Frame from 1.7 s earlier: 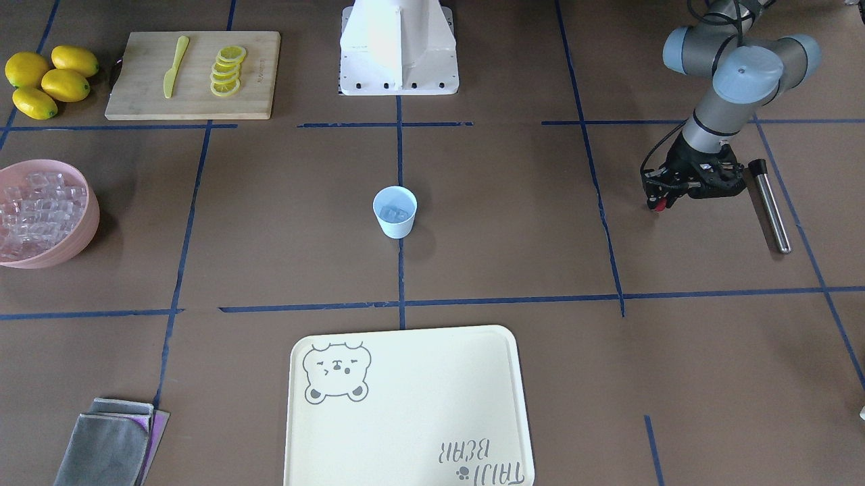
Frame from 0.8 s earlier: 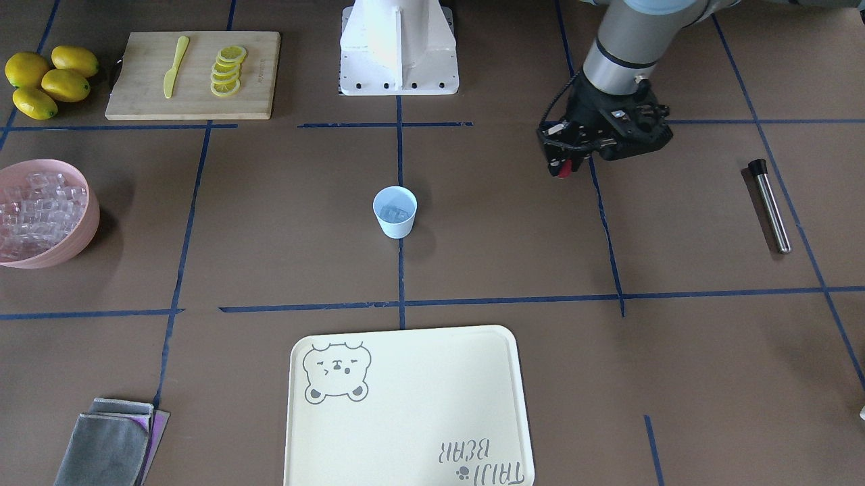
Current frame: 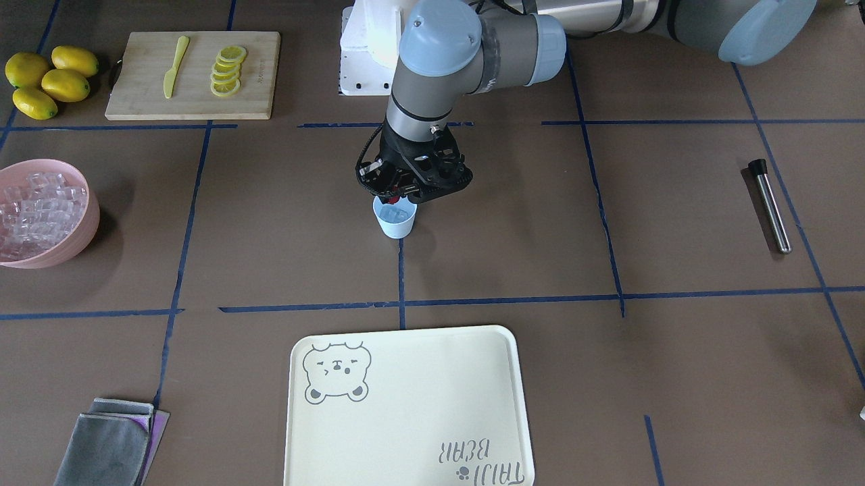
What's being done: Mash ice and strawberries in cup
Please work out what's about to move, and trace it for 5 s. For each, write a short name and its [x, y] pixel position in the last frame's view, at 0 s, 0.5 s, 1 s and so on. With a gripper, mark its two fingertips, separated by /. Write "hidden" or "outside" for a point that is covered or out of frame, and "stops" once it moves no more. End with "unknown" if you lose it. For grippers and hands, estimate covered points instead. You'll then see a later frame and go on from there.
robot's left gripper: [400, 194]/[384, 199] [395, 193]/[379, 198] [399, 195]/[383, 200] [410, 195]/[380, 204] [441, 195]/[394, 207] [541, 206]/[492, 214] [683, 200]/[631, 201] [787, 188]/[734, 187] [808, 208]/[760, 207] [812, 221]/[767, 220] [810, 228]/[769, 230]

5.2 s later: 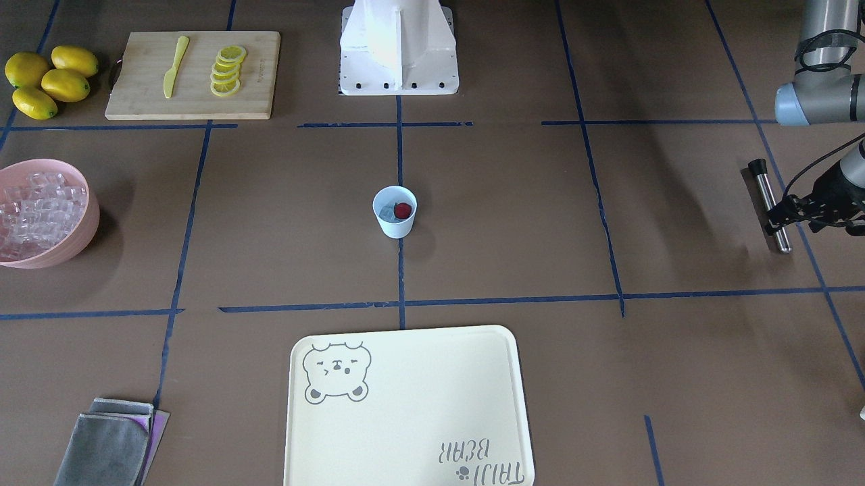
steel muddler with black tip: [769, 205] [769, 205] [769, 205] [767, 205] [765, 205] [761, 203] [755, 201] [708, 197] [630, 191] [549, 148] [467, 101]
robot's left gripper: [810, 229]/[769, 231] [805, 229]/[764, 231] [798, 228]/[758, 230] [796, 229]/[757, 230] [785, 231]/[763, 232] [775, 232]/[762, 232] [773, 231]/[757, 227] [774, 232]/[753, 226] [655, 217]/[635, 207] [518, 153]/[501, 137] [462, 103]/[448, 84]

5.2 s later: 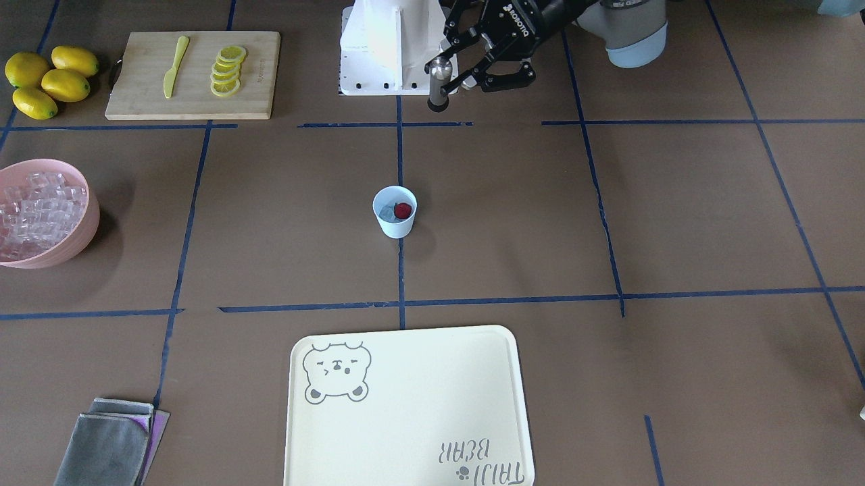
steel muddler with black tip: [439, 85] [429, 104] [418, 123] [410, 136] [404, 144] [400, 156] [396, 168] [393, 178] [393, 184] [393, 189] [392, 193]
robot's left gripper: [440, 93]/[426, 73] [426, 118]/[413, 101] [426, 125]/[413, 109] [410, 139]/[397, 124] [402, 142]/[389, 127] [395, 154]/[381, 140] [392, 165]/[378, 151] [396, 176]/[383, 163] [395, 179]/[383, 165] [392, 184]/[380, 171] [390, 187]/[378, 174]

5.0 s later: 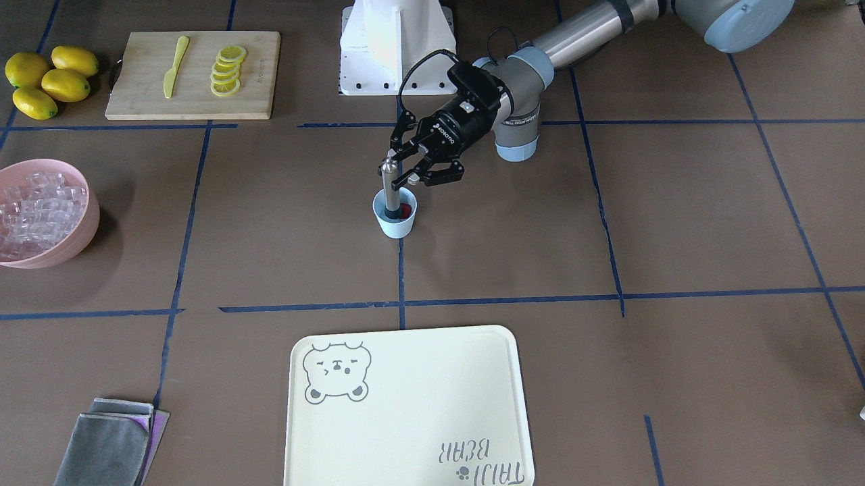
steel muddler with black tip: [392, 193] [393, 196] [393, 196] [408, 185] [440, 162] [471, 139] [539, 162] [623, 205] [674, 201] [719, 200] [750, 203]
robot's left gripper: [390, 187]/[378, 175] [392, 191]/[380, 179] [392, 192]/[380, 179] [391, 178]/[378, 165] [414, 138]/[400, 123] [468, 119]/[454, 101] [546, 187]/[531, 172] [637, 230]/[621, 221] [709, 230]/[695, 226] [738, 226]/[723, 225] [764, 229]/[749, 228]

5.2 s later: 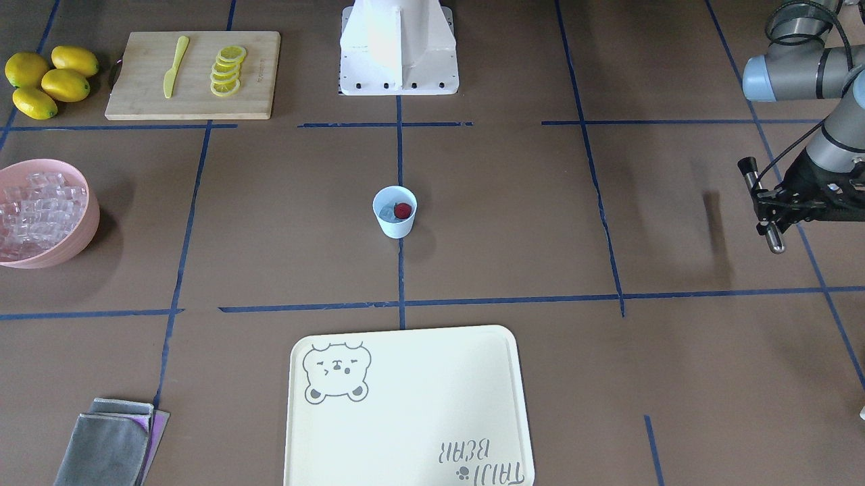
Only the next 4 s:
robot's left gripper: [776, 232]/[761, 232] [790, 233]/[775, 234] [793, 233]/[778, 234] [815, 231]/[774, 234] [835, 228]/[784, 228] outside/[845, 203] outside outside outside

